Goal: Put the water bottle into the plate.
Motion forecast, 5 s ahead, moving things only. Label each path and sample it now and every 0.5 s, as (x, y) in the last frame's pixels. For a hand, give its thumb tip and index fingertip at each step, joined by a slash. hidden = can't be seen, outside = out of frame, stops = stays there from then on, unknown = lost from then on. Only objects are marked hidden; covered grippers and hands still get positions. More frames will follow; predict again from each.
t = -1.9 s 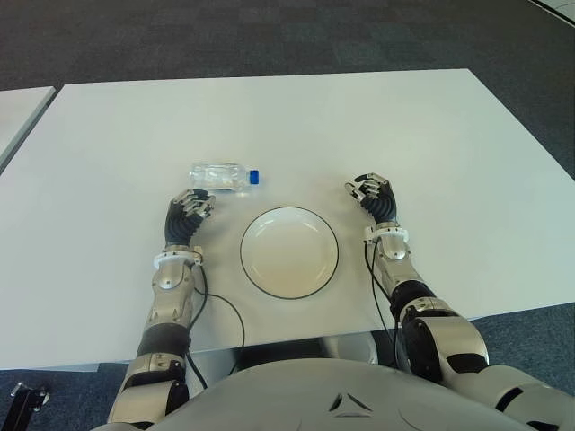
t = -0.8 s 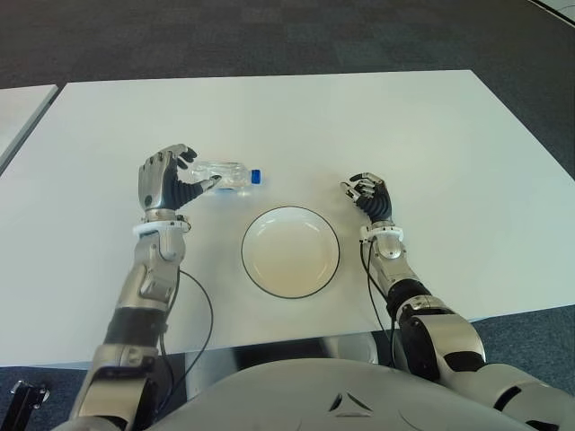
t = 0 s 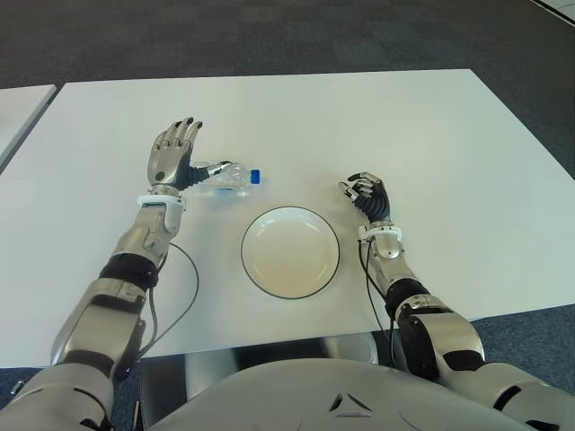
clear water bottle with blue cap: (225, 177) (225, 177) (225, 177) (225, 177) (225, 177) (225, 177) (228, 178) (227, 176) (216, 171) stops
left robot hand: (231, 163)/(201, 124) (236, 167)/(212, 128) (243, 182)/(224, 143) (248, 189)/(235, 151) (255, 193)/(247, 154) (257, 195)/(251, 155) (260, 195)/(254, 155) (252, 183)/(239, 143) (230, 186)/(213, 150) (223, 187)/(204, 152) (222, 187)/(201, 152)

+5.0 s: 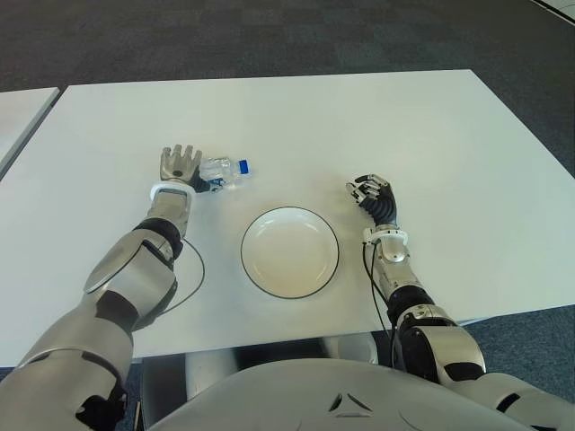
clear water bottle with blue cap: (213, 171) (213, 172) (213, 172) (214, 171) (213, 171) (212, 171) (211, 170) (210, 168) (214, 155) (223, 142) (236, 141)
left robot hand: (222, 187)/(201, 152) (223, 188)/(202, 153) (223, 188)/(203, 152) (224, 187)/(202, 154) (223, 186)/(200, 157) (223, 186)/(198, 159) (222, 185)/(197, 159) (222, 184)/(196, 158) (228, 170)/(200, 145) (241, 157)/(211, 131) (254, 160)/(225, 126)

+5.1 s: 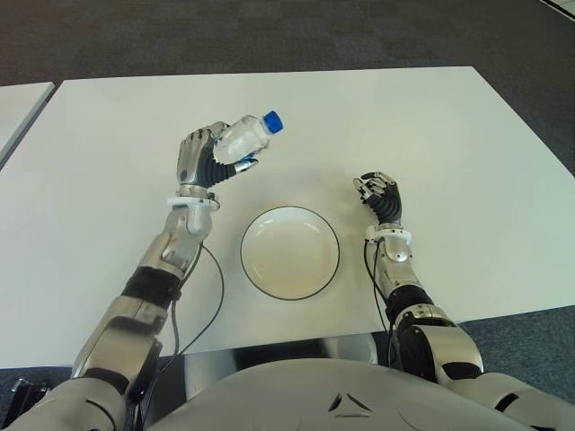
clear water bottle with blue cap: (239, 142) (261, 172) (273, 203) (283, 234) (286, 244) (291, 245) (293, 242) (294, 238) stops
left robot hand: (257, 161)/(228, 126) (275, 196)/(257, 152) (279, 226)/(272, 181) (285, 258)/(283, 212) (286, 265)/(286, 222) (290, 266)/(290, 223) (292, 264)/(295, 217) (293, 261)/(301, 210) (295, 258)/(305, 204) (301, 253)/(304, 197) (296, 242)/(294, 184)

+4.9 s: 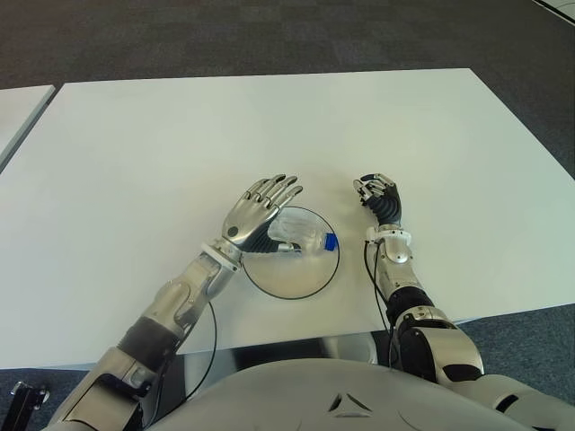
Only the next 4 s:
left robot hand: (300, 248)/(302, 189) (278, 221)/(261, 165) (239, 198)/(209, 160) (228, 194)/(198, 165) (219, 203)/(206, 191) (228, 202)/(219, 194) (232, 198)/(222, 191) stops

